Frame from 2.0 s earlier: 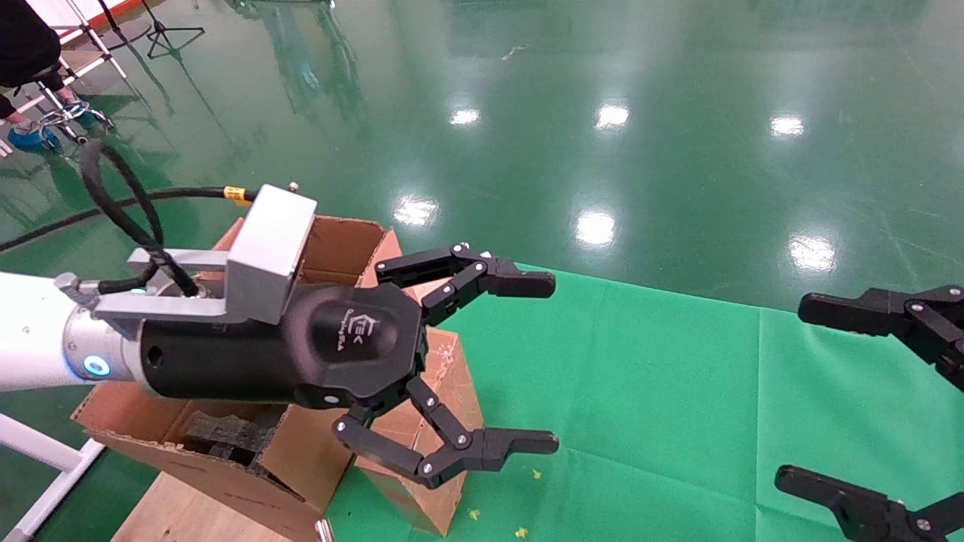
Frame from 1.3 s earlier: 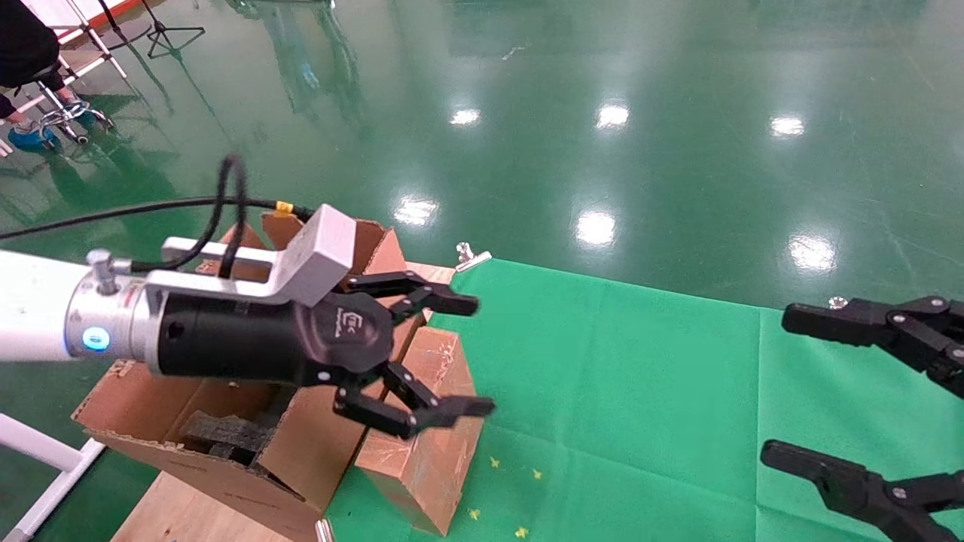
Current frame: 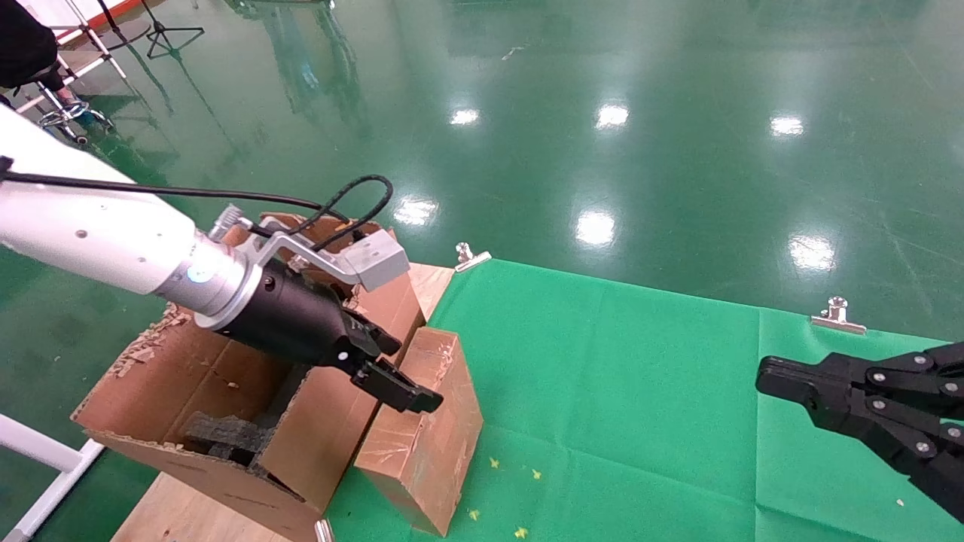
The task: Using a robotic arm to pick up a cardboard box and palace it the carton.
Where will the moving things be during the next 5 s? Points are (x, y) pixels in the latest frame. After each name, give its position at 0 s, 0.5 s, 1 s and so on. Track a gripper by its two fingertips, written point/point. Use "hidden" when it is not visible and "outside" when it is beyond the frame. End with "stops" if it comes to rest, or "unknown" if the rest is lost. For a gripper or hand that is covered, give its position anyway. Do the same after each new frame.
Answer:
small brown cardboard box: (423, 429) (423, 429) (423, 429) (423, 430) (426, 422) (411, 338) (276, 180) (184, 275) (195, 340) (205, 356) (216, 362)
robot's left gripper: (428, 419)/(402, 368) (427, 448)/(396, 400) (426, 456)/(397, 408) (426, 453)/(402, 413) (424, 440)/(411, 419) (413, 311)/(404, 304) (260, 197)/(251, 193) (183, 281)/(175, 278) (185, 334)/(178, 331) (197, 355)/(190, 353) (207, 356)/(201, 354)
robot's right gripper: (922, 445)/(923, 435) (922, 444)/(923, 436) (923, 447)/(924, 433) (926, 472)/(931, 413) (948, 519)/(955, 387) outside stops

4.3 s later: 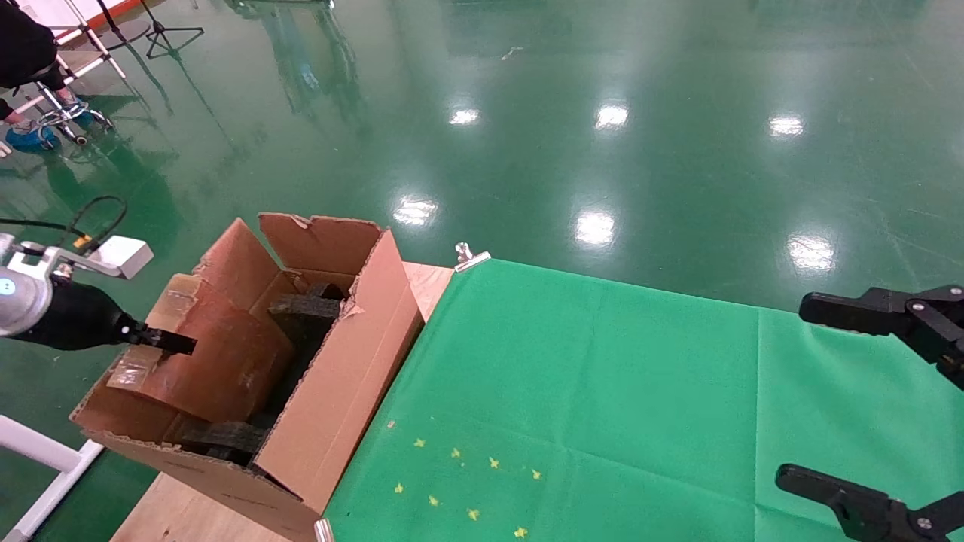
small brown cardboard box: (202, 354) (211, 360) (224, 365) (232, 369) (233, 371) (248, 378) (273, 391) stops
robot's left gripper: (192, 351)/(185, 348) (203, 354)/(196, 352) (216, 367)/(210, 365) (229, 382)/(223, 379) (230, 381)/(221, 377) (236, 363)/(214, 354) (295, 285)/(258, 279) (363, 228)/(335, 237) (390, 227)/(365, 232) (438, 248)/(417, 229) (486, 295)/(471, 242)

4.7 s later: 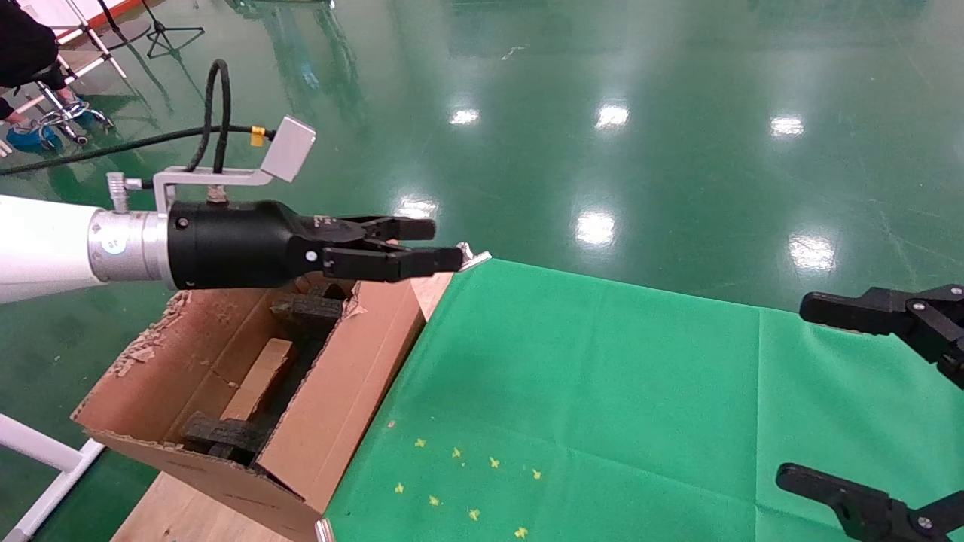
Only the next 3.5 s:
robot's left gripper: (458, 263)/(438, 232) (503, 323)/(493, 254) (544, 434)/(546, 309) (555, 484)/(562, 337) (552, 472)/(559, 330) stops

